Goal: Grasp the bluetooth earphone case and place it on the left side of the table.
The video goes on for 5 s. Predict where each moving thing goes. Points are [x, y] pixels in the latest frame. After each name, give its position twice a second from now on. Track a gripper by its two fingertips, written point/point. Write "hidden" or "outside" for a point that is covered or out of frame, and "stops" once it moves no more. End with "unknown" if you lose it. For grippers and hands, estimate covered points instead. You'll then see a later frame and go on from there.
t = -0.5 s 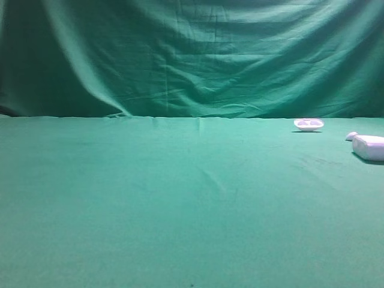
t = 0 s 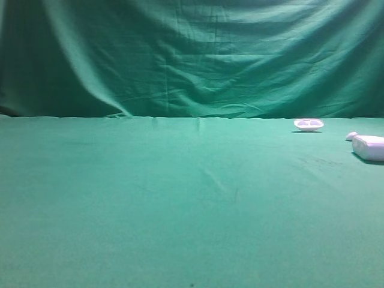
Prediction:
white earphone case: [371, 148] [371, 148] [371, 148] [371, 148] [371, 148] [371, 148] [371, 148] [332, 123] [268, 83] [203, 43] [132, 59]
black robot gripper: outside outside outside outside outside outside [331, 145]/[383, 145] [296, 121]/[346, 122] [239, 82]/[282, 83] [182, 43]/[218, 45] [113, 61]/[149, 62]

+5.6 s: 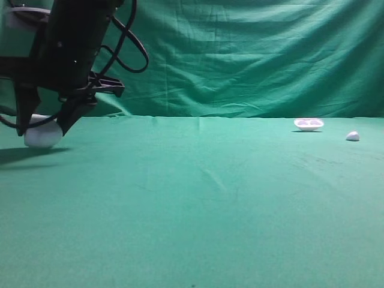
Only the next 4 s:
white earphone case: [43, 131] [42, 136] [42, 140] stops

